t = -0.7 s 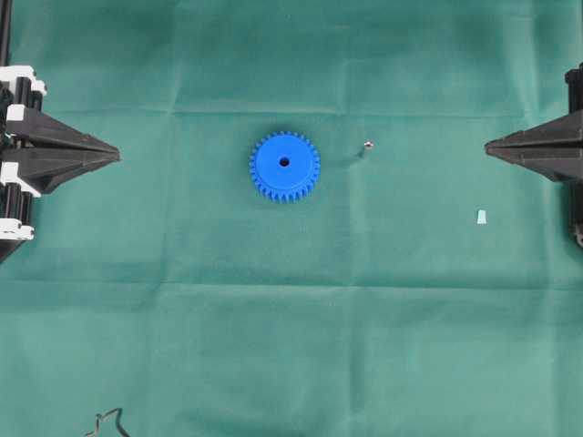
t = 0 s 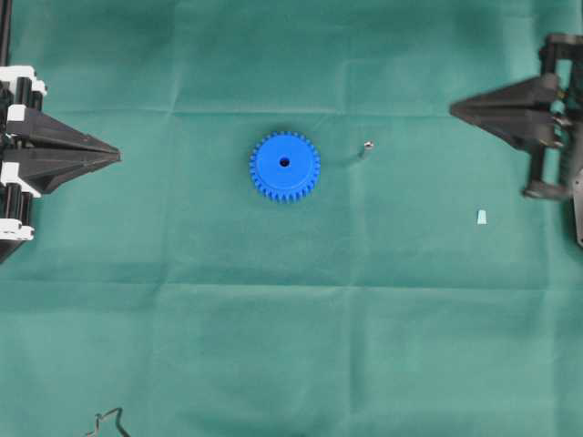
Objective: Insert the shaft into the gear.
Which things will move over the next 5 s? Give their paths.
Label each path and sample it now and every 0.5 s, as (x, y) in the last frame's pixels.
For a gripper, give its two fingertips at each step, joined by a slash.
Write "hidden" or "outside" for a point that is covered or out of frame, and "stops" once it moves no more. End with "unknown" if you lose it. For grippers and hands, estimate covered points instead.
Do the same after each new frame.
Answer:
small metal shaft: (366, 149) (366, 149) (366, 149) (367, 147) (366, 139) (366, 129) (336, 135) (293, 148) (283, 152) (285, 160) (283, 161)
robot's right gripper: (444, 117)/(445, 110) (362, 151)/(375, 100) (346, 161)/(359, 117) (350, 149)/(355, 133) (350, 147)/(352, 137) (358, 132)/(360, 121) (326, 138)/(328, 127) (266, 146)/(268, 135) (267, 153)/(269, 143) (269, 166)/(271, 156) (269, 166)/(271, 156)

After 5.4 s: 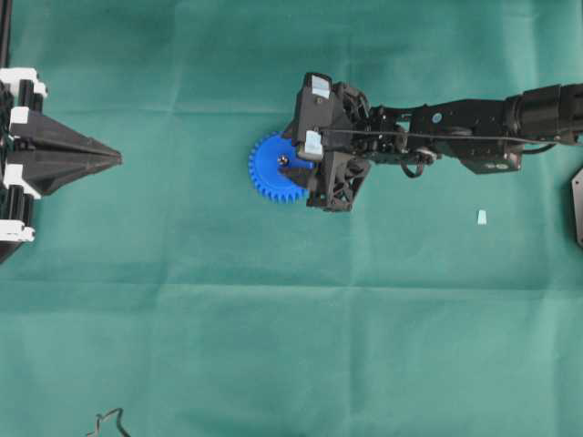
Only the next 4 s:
robot's right gripper: (266, 185)/(277, 137) (266, 186)/(277, 130) (355, 165)/(364, 97) (496, 168)/(500, 91) (511, 173)/(515, 98) (511, 173)/(515, 98) (511, 173)/(515, 98) (507, 174)/(511, 100) (506, 175)/(510, 101)

